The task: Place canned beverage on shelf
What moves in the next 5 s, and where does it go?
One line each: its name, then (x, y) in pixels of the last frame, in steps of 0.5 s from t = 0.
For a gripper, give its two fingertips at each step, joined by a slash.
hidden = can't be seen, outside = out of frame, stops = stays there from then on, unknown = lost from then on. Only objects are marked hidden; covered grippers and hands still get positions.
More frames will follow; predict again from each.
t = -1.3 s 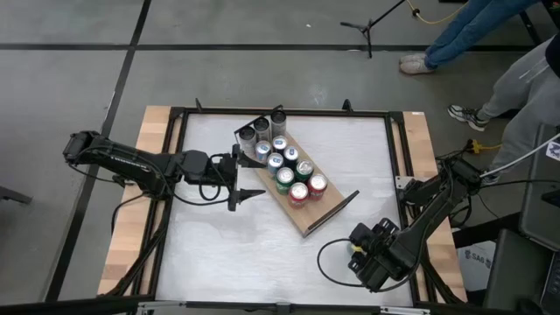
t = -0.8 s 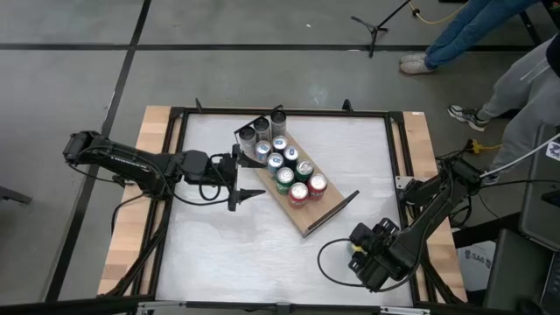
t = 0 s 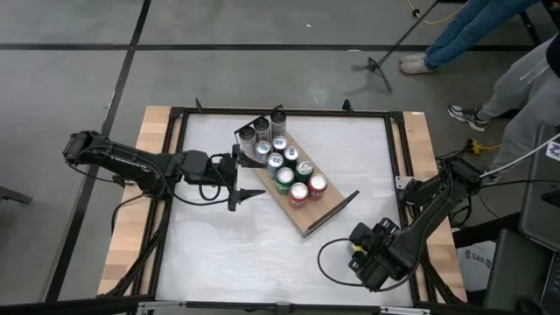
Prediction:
robot's right gripper: (356, 251)/(368, 236) (356, 251)/(368, 236) (356, 253)/(367, 238) (356, 253)/(368, 237) (354, 255)/(367, 238) (351, 259)/(363, 242) (350, 258)/(363, 241) (350, 258)/(365, 238) (352, 262)/(363, 241) (349, 260)/(362, 241) (347, 256)/(365, 244)

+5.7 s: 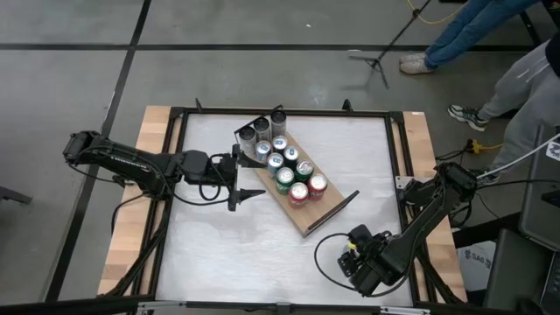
green beverage can: (353, 253) (353, 253) (349, 246) (345, 240) (340, 224) (336, 203) (330, 194) (321, 202) (314, 208) stops
robot's right gripper: (346, 255)/(366, 245) (348, 254)/(362, 244) (350, 253)/(363, 240) (350, 250)/(358, 231) (339, 234)/(342, 214) (343, 205)/(343, 184) (335, 199)/(332, 178) (323, 209)/(317, 189) (319, 215)/(312, 196) (316, 220)/(308, 202) (314, 218)/(307, 200)

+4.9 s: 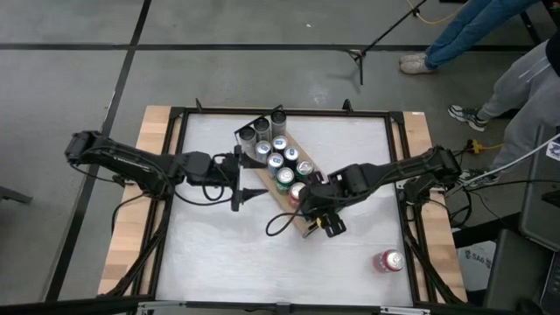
robot's left gripper: (268, 166)/(268, 189) (275, 181)/(275, 203) (278, 191)/(277, 214) stops
robot's right gripper: (315, 219)/(308, 201) (310, 215)/(307, 196) (312, 213)/(314, 195) (310, 212)/(316, 196) (308, 214)/(314, 198) (306, 216)/(312, 200) (306, 218)/(313, 201) (305, 220)/(314, 199) (309, 218)/(317, 196) (343, 229)/(348, 203) (369, 254)/(384, 233)

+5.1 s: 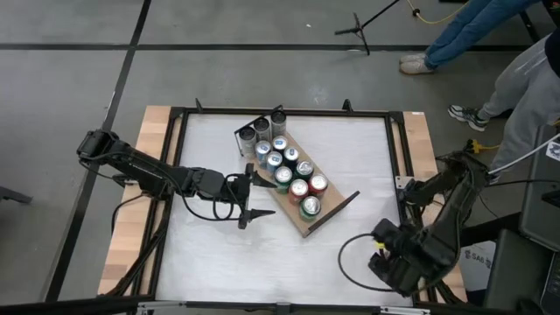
red beverage can: (388, 261) (388, 261) (387, 261) (382, 262) (377, 263) hidden hidden hidden hidden hidden hidden
robot's right gripper: (373, 256)/(390, 237) (383, 269)/(402, 253) (382, 265)/(402, 251) (379, 273)/(397, 259) (376, 269)/(385, 255) (359, 261)/(356, 242) (356, 253)/(346, 236) (356, 253)/(346, 236) (357, 255)/(346, 236) (357, 257)/(345, 234) (360, 258)/(354, 232)

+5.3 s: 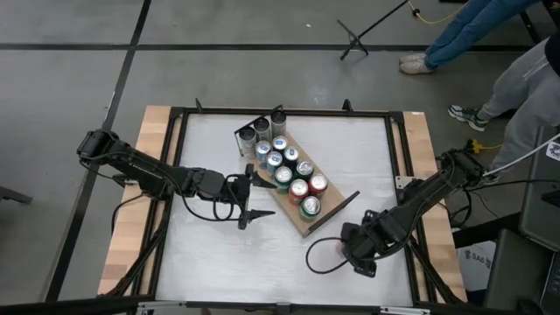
red beverage can: (351, 248) (351, 247) (351, 247) (351, 247) (351, 247) (351, 247) (348, 248) (348, 248) (351, 248) (350, 246) (343, 235)
robot's left gripper: (277, 188)/(276, 212) (277, 188)/(276, 212) (277, 188)/(276, 212) (277, 188)/(276, 212) (277, 188)/(276, 212) (277, 188)/(276, 212) (277, 188)/(276, 212) (277, 188)/(276, 212) (274, 184)/(272, 209) (241, 167)/(238, 193) (224, 164)/(222, 188)
robot's right gripper: (359, 261)/(364, 236) (352, 255)/(371, 240) (343, 247)/(365, 237) (339, 247)/(360, 237) (341, 251)/(358, 235) (343, 254)/(358, 235) (344, 256)/(356, 237) (346, 253)/(355, 239) (346, 256)/(354, 241) (356, 250)/(363, 232) (348, 241)/(352, 222)

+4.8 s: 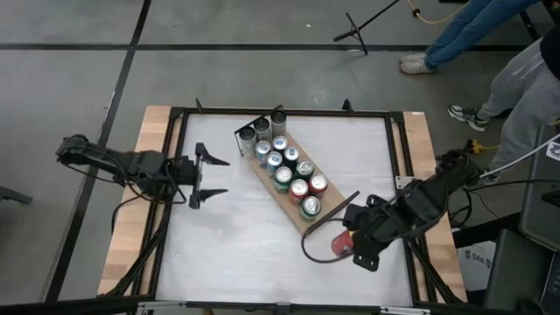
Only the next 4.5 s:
red beverage can: (347, 242) (342, 221) (342, 197) (344, 183) (346, 183) (341, 187) (337, 191) (335, 192) stops
robot's left gripper: (232, 166)/(229, 191) (217, 163)/(216, 186) (217, 166)/(215, 188) (221, 169)/(220, 191) stops
robot's right gripper: (352, 249)/(358, 230) (348, 229)/(351, 210) (352, 201)/(354, 182) (351, 188)/(353, 170) (353, 185)/(355, 168) (347, 192)/(348, 175) (341, 195)/(343, 179) (339, 198)/(341, 182) stops

